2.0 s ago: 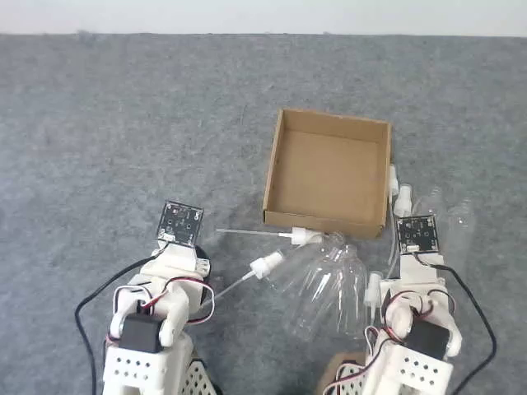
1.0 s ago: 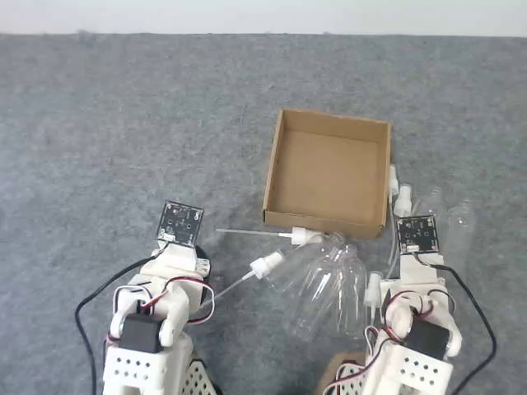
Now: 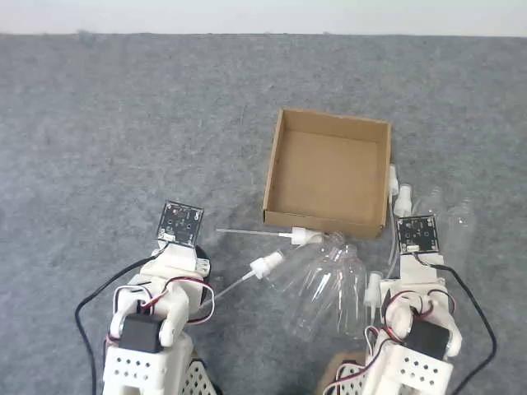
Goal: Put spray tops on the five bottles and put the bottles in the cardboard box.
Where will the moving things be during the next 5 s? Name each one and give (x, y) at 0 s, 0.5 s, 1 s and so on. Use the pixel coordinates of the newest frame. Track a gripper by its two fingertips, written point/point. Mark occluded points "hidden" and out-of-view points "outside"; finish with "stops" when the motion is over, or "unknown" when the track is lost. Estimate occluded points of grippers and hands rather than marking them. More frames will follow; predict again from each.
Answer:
left gripper: (188, 253)/(198, 256) (188, 253)/(198, 256) (188, 253)/(198, 256) (188, 253)/(198, 256) (188, 253)/(198, 256) (188, 253)/(198, 256) (188, 253)/(198, 256) (188, 253)/(198, 256) (187, 253)/(197, 256) (190, 251)/(198, 258) (208, 247)/(215, 255)
right gripper: (400, 281)/(410, 281) (400, 281)/(410, 281) (400, 281)/(410, 281) (400, 281)/(410, 281) (403, 281)/(413, 280) (410, 281)/(421, 281) (456, 239)/(471, 241) (469, 225)/(489, 229) (457, 227)/(480, 231) (471, 244)/(495, 247) (477, 252)/(502, 253)

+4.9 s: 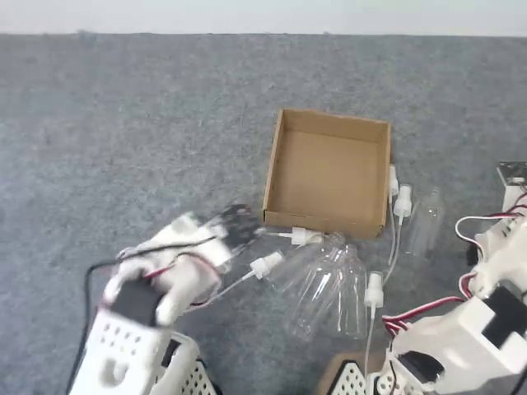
clear plastic bottle: (302, 263) (302, 263) (302, 263) (302, 263) (302, 263) hidden hidden (290, 256) (282, 251) (278, 249) hidden
clear plastic bottle: (316, 297) (316, 297) (316, 297) (316, 297) (316, 297) (316, 297) (315, 295) (308, 291) (295, 285) (288, 282) (309, 257)
white spray top with tube: (249, 276) (249, 276) (249, 276) (249, 276) hidden hidden hidden (242, 240) (238, 228) (236, 222) (236, 222)
left gripper: (203, 248)/(211, 255) (225, 247)/(233, 254) (225, 243)/(234, 250) (210, 238)/(219, 243) (251, 244)/(267, 255) (291, 268)/(323, 297) (298, 277)/(339, 314) (287, 279)/(326, 315) (265, 284)/(296, 318) (257, 285)/(278, 313) (278, 264)/(296, 285)
right gripper: (478, 254)/(502, 255) (474, 242)/(499, 243) (458, 227)/(483, 227) (435, 209)/(459, 209) (460, 231)/(483, 230) (481, 245)/(505, 244) (489, 248)/(513, 247) stops

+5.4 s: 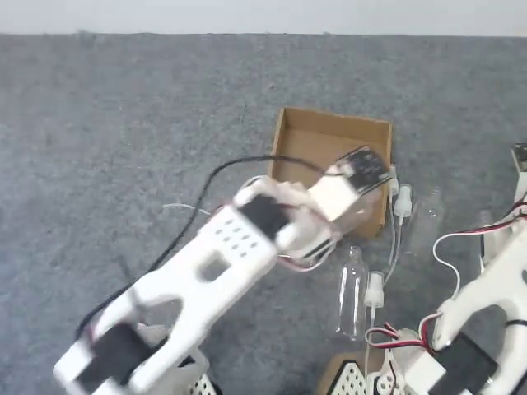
clear plastic bottle: (339, 225) (390, 204) (407, 213) (396, 232) (399, 230) (399, 230) (399, 230) (400, 234) stops
clear plastic bottle: (424, 226) (424, 226) (431, 230) (447, 237) (456, 240) hidden hidden hidden hidden (456, 240) (456, 240)
white spray top with tube: (400, 221) (400, 221) (403, 222) (419, 224) (431, 224) (431, 224) hidden hidden hidden (413, 197) (400, 179)
left gripper: (306, 235)/(323, 253) (362, 214)/(379, 231) (396, 196)/(422, 219) (350, 156)/(381, 177) (271, 160)/(301, 175) (214, 239)/(245, 257) (203, 246)/(235, 263) (196, 243)/(227, 259) (192, 241)/(223, 257) (178, 237)/(209, 248) (146, 246)/(173, 249)
right gripper: (491, 249)/(515, 247) outside outside outside outside (441, 211)/(468, 211) (421, 205)/(449, 203) (415, 201)/(439, 200) (415, 194)/(433, 193) (410, 174)/(425, 174) (352, 158)/(367, 156)

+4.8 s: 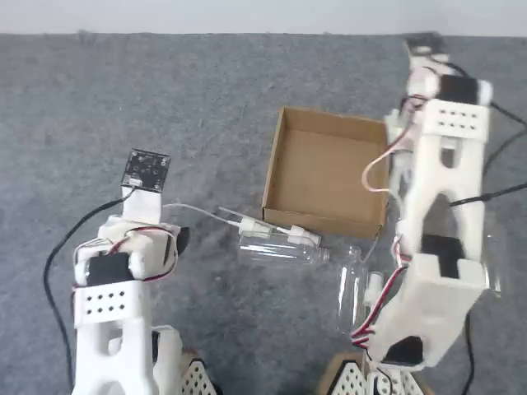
white spray top with tube: (400, 179) hidden (214, 228) (209, 234) stops
left gripper: (157, 231)/(187, 235) (136, 262)/(159, 264) (139, 263)/(160, 265) (140, 260)/(160, 262) stops
right gripper: (399, 156)/(413, 156) (285, 169)/(300, 166) (200, 208)/(215, 204) (202, 214)/(218, 209) (240, 187)/(258, 182) (278, 161)/(299, 155) (325, 180)/(348, 175) (350, 181)/(374, 177) (379, 179)/(398, 178) (387, 160)/(402, 158) (382, 152)/(395, 149)

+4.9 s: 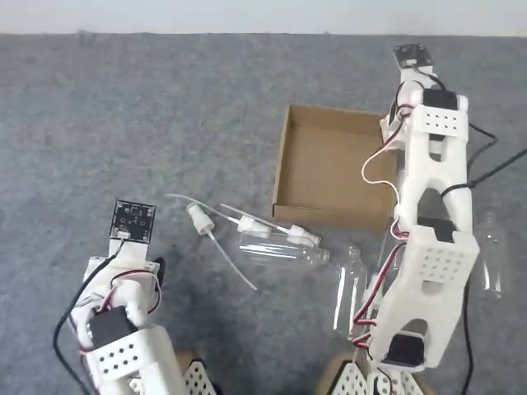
clear plastic bottle: (281, 250) (281, 250) (281, 250) (281, 250) (282, 253) (283, 260) (283, 262) (283, 262) (283, 262) (283, 263) (283, 271)
white spray top with tube: (236, 219) (236, 219) (236, 219) (236, 219) (236, 219) hidden (207, 186) (211, 198) stops
right gripper: (394, 153)/(407, 151) (337, 150)/(349, 145) (258, 204)/(270, 196) (232, 231)/(250, 216) (237, 238)/(254, 223) (232, 227)/(245, 216) (217, 212)/(230, 201) (220, 224)/(234, 212) (242, 237)/(258, 222) (258, 241)/(275, 225) (270, 254)/(287, 237)

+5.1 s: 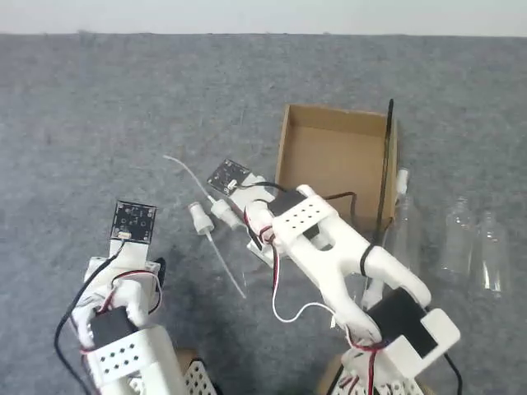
white spray top with tube: hidden (282, 244) (283, 235) (283, 231) stops
right gripper: (272, 258)/(289, 240) (274, 250)/(285, 241) (256, 219)/(266, 210) (243, 201)/(254, 191) (237, 192)/(249, 183) (232, 184)/(245, 174) (295, 192)/(310, 184) (376, 205)/(393, 200) (456, 218)/(476, 216) (479, 238)/(503, 235) (472, 249)/(501, 245)

